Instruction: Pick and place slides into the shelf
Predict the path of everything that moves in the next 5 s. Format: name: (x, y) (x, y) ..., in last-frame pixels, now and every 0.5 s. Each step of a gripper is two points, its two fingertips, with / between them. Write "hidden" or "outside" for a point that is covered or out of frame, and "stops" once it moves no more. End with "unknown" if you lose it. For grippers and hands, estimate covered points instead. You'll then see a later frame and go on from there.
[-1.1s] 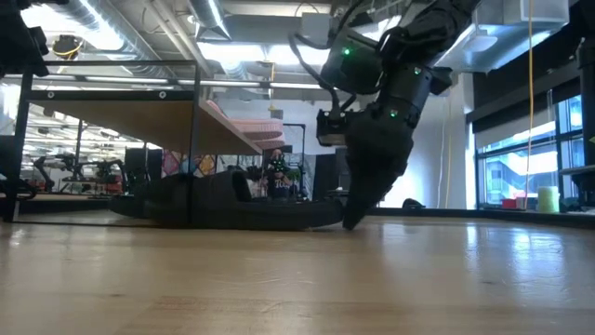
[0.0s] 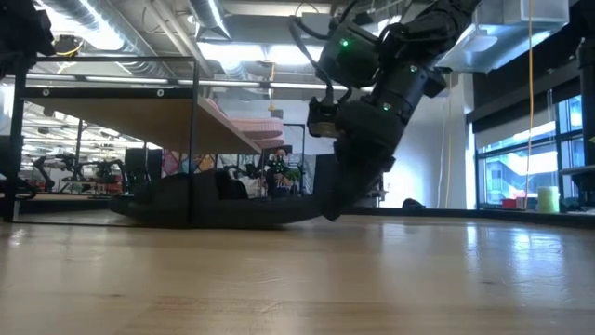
black slide sandal: (222, 203) (206, 202) (190, 202) (168, 201) (154, 201) stops
robot's left gripper: (51, 52)/(36, 25) (53, 52)/(39, 24) (55, 51)/(41, 23) (55, 50)/(42, 22) (54, 50)/(40, 22) (64, 10)/outside outside (121, 21)/(113, 2) (112, 18)/outside outside (146, 28)/(135, 6)
robot's right gripper: (329, 216)/(330, 220) (309, 206)/(311, 210) (290, 197)/(292, 202) (274, 202)/(277, 206) (257, 202)/(261, 206) (299, 126)/(298, 133) (364, 43)/(359, 55) (409, 56)/(404, 66) (424, 74)/(420, 82) (421, 67)/(418, 75) (421, 63)/(417, 72)

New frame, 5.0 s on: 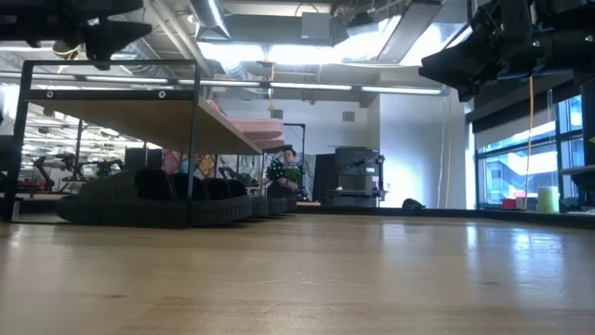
robot's left gripper: (146, 28)/(135, 6) (157, 54)/(157, 39) (155, 68)/(159, 57) (158, 70)/(161, 58) (157, 75)/(161, 65) stops
robot's right gripper: (421, 63)/(417, 72) (421, 68)/(418, 76) (422, 72)/(419, 80) (425, 78)/(422, 85) (436, 72)/(434, 79) (453, 89)/(451, 96) (456, 97)/(453, 103) (456, 104)/(454, 110) stops

